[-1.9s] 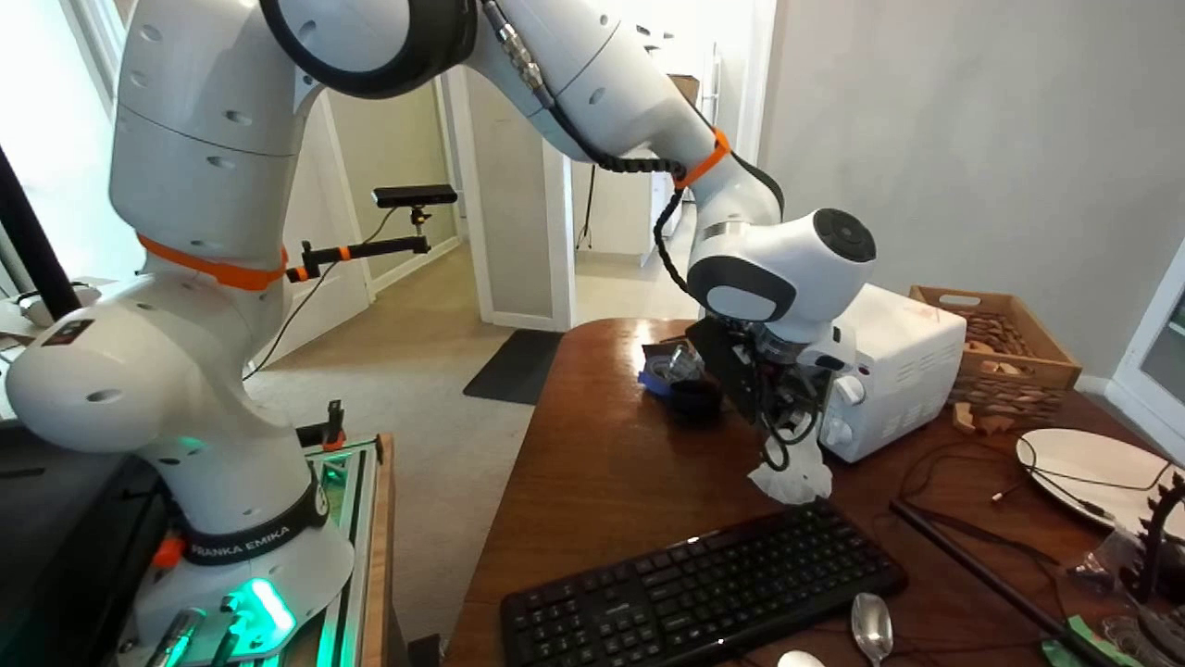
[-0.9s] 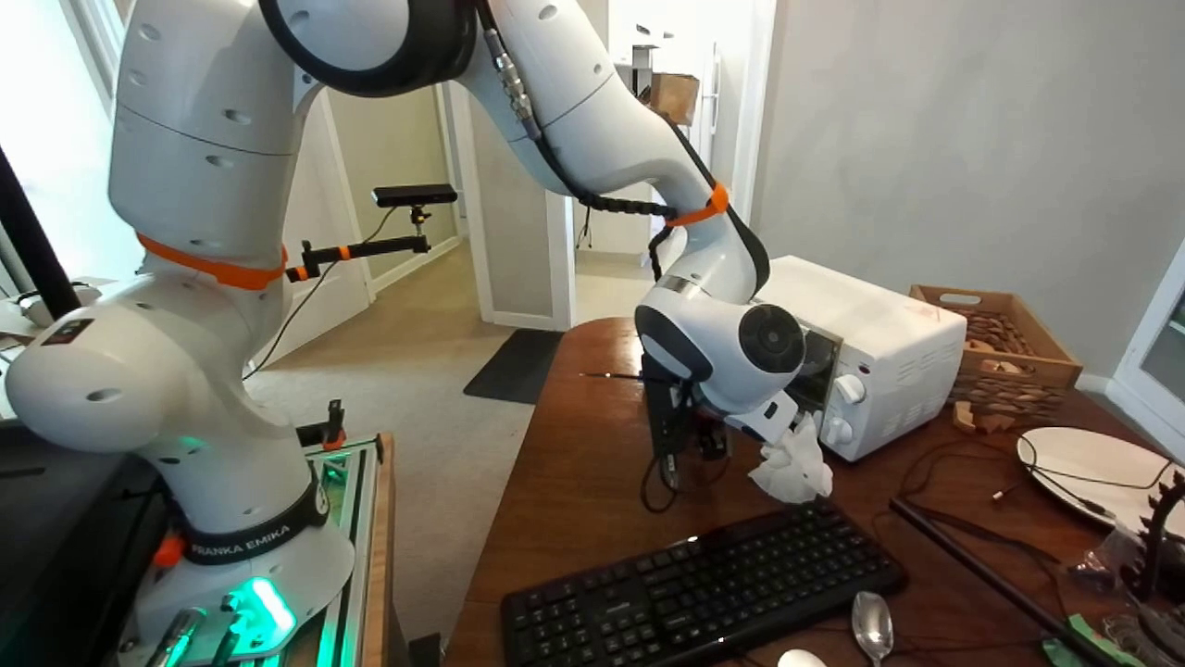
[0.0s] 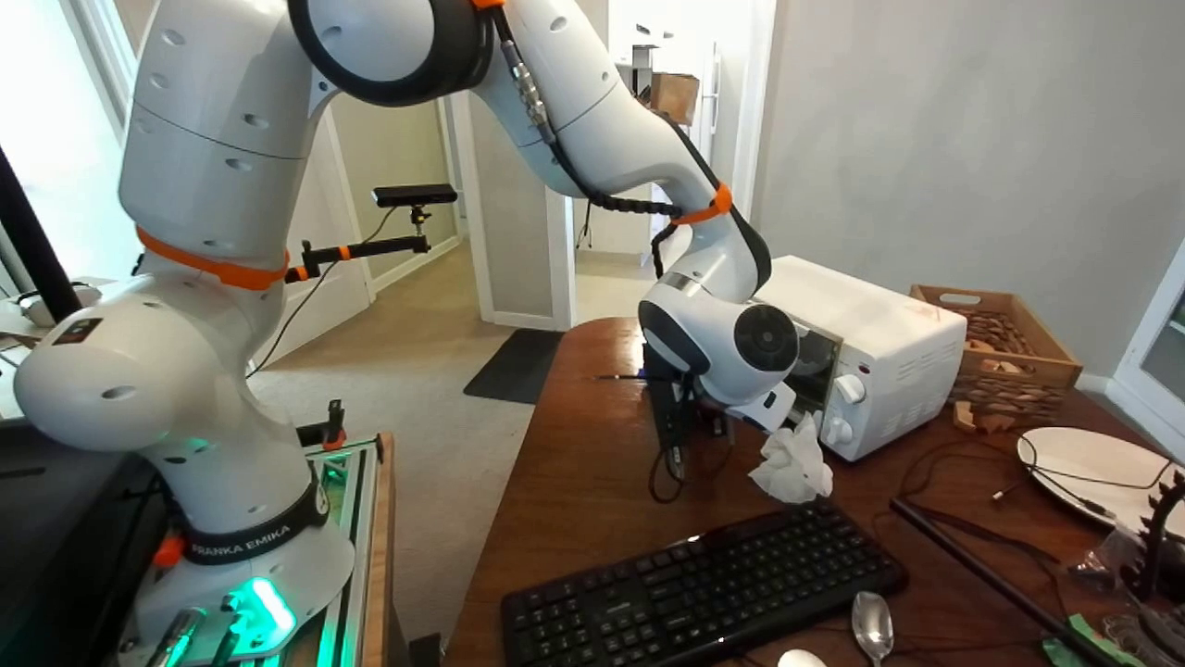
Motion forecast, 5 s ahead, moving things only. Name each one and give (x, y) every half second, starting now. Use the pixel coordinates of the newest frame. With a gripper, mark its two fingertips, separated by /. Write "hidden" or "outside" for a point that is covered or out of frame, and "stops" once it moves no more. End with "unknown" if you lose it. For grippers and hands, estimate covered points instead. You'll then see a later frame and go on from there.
gripper: (695, 409)/(694, 406) (698, 412)/(693, 396) (696, 410)/(696, 409) (697, 414)/(696, 411) (695, 416)/(693, 406) (692, 415)/(692, 415) (684, 422)/(684, 421) (686, 422)/(686, 421) (687, 424)/(687, 423) (688, 428)/(686, 417) (689, 437)/(684, 404)

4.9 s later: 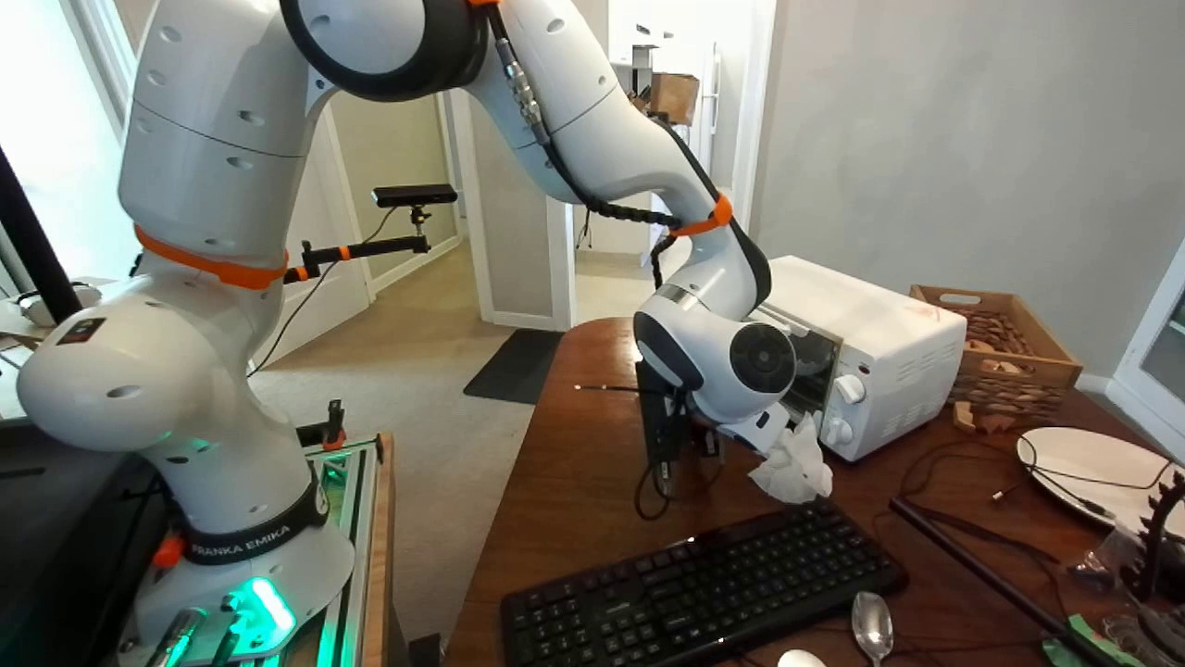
dark baking tray: hidden hidden (686, 378) (684, 376) (683, 381) (681, 393) (675, 401) (658, 409) (646, 405) (640, 393) (639, 389)
blue bowl with plastic bag: hidden hidden (665, 362) (662, 360) (662, 364) (661, 374) (655, 383) (636, 392) (624, 389) (615, 374) (612, 369)
small black pan: hidden hidden hidden hidden hidden hidden hidden (671, 410) (661, 405) (657, 394) (656, 390)
gripper: (690, 438)/(684, 404) (687, 423)/(685, 413) (693, 425)/(688, 399) (694, 411)/(692, 404) (696, 412)/(695, 408) (696, 440)/(696, 435) (695, 444)/(694, 438) (683, 446)/(682, 441) (676, 443)/(674, 438) (667, 424)/(665, 419) (658, 421)/(657, 416)

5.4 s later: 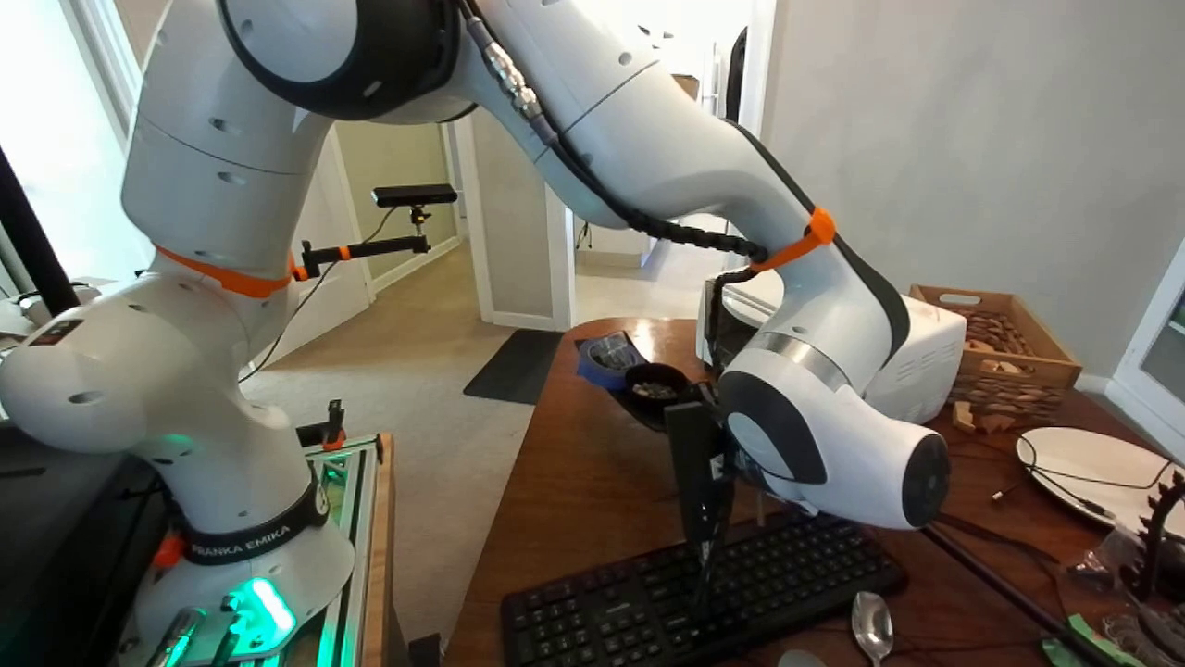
dark baking tray: (639, 385) (653, 393) (694, 395) (714, 361) (741, 336) (750, 337) (763, 319) (774, 298) stops
blue bowl with plastic bag: (609, 365) (623, 372) (661, 374) (672, 336) (698, 309) (705, 310) (717, 296) (729, 280) stops
small black pan: (655, 387) (670, 395) (715, 395) (733, 354) (762, 326) (771, 327) (785, 307) (797, 283) stops
gripper: (666, 431)/(665, 425) (678, 440)/(677, 434) (727, 442)/(725, 435) (751, 403)/(749, 396) (788, 370)/(786, 363) (795, 372)/(793, 365) (821, 353)/(818, 346) (832, 320)/(829, 314) (829, 313)/(826, 307) (830, 324)/(827, 318) (833, 322)/(830, 316)

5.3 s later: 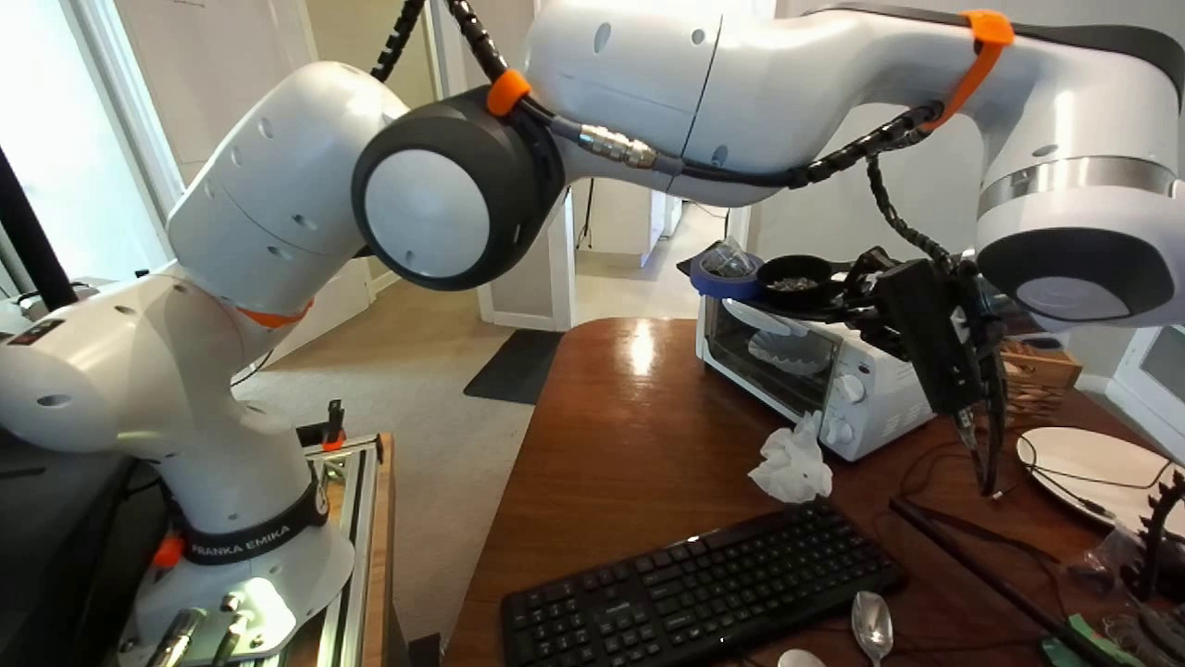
dark baking tray: (774, 295) (802, 288) (830, 281) (852, 277) (860, 286) (866, 293) (863, 300) (862, 304) (856, 302) (849, 296) (849, 293)
blue bowl with plastic bag: (729, 274) (759, 264) (788, 254) (812, 248) (824, 258) (837, 265) hidden hidden hidden (818, 270) (818, 267)
small black pan: (796, 282) (825, 277) (853, 272) (876, 270) (880, 276) (879, 280) (872, 287) (871, 290) (866, 288) (860, 283) (861, 280)
gripper: (827, 323)/(824, 317) (816, 302)/(815, 296) (853, 303)/(852, 296) (893, 316)/(893, 309) (888, 319)/(888, 313) (888, 315)/(888, 309) (877, 321)/(877, 315) (878, 330)/(879, 324) (873, 321)/(873, 315) (865, 315)/(865, 310) (866, 317)/(866, 309)

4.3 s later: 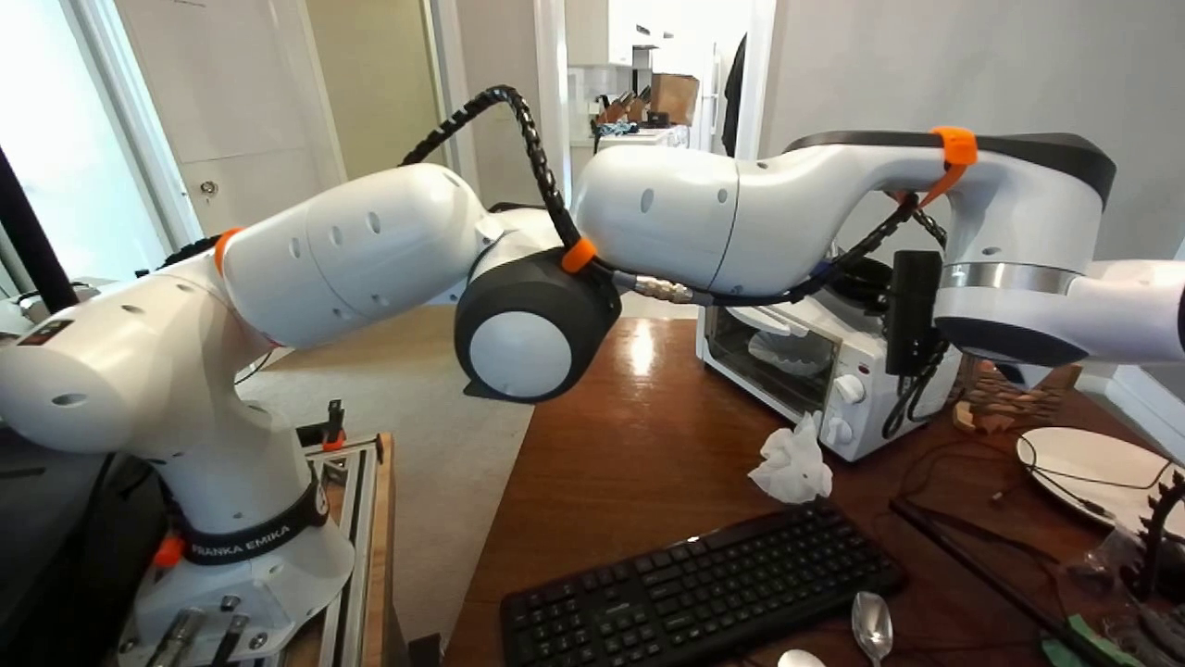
gripper: (867, 318)/(868, 312) (865, 315)/(866, 310) (870, 312)/(870, 306) (874, 311)/(875, 305) (874, 310)/(874, 304) (874, 318)/(875, 312) (876, 325)/(876, 319) (869, 314)/(868, 308) (869, 313)/(868, 308) (866, 313)/(865, 308) (866, 314)/(861, 286)

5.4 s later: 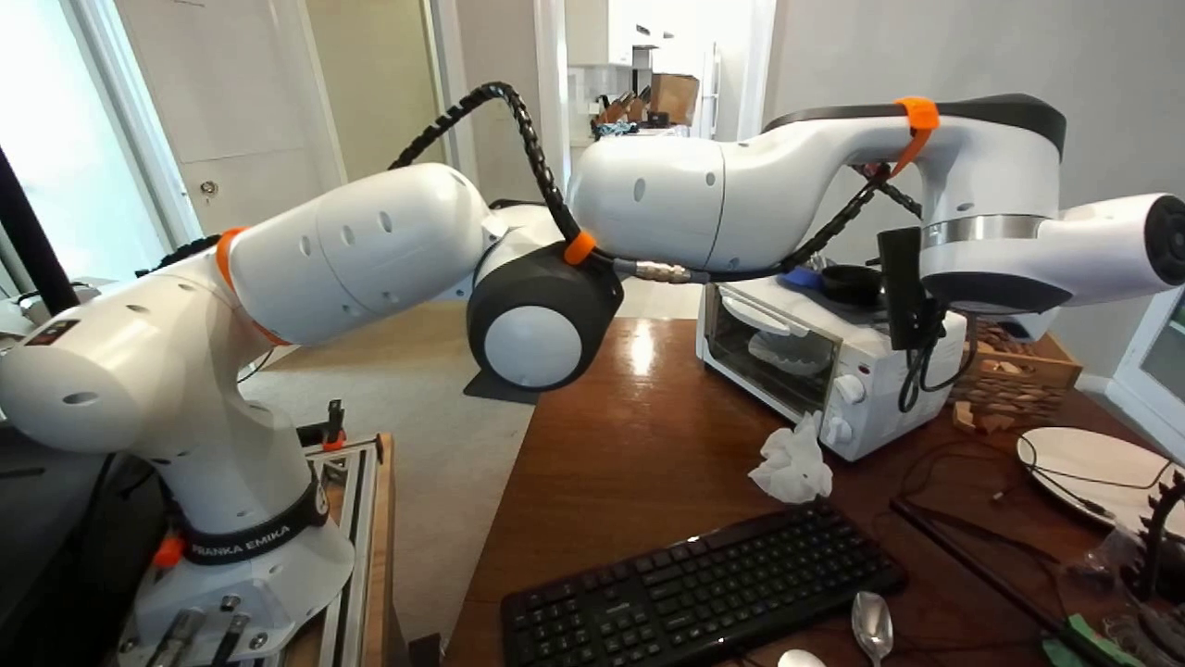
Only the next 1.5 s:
gripper: (877, 323)/(869, 272) (880, 307)/(877, 250) (840, 240)/(840, 183) (851, 217)/(850, 173)

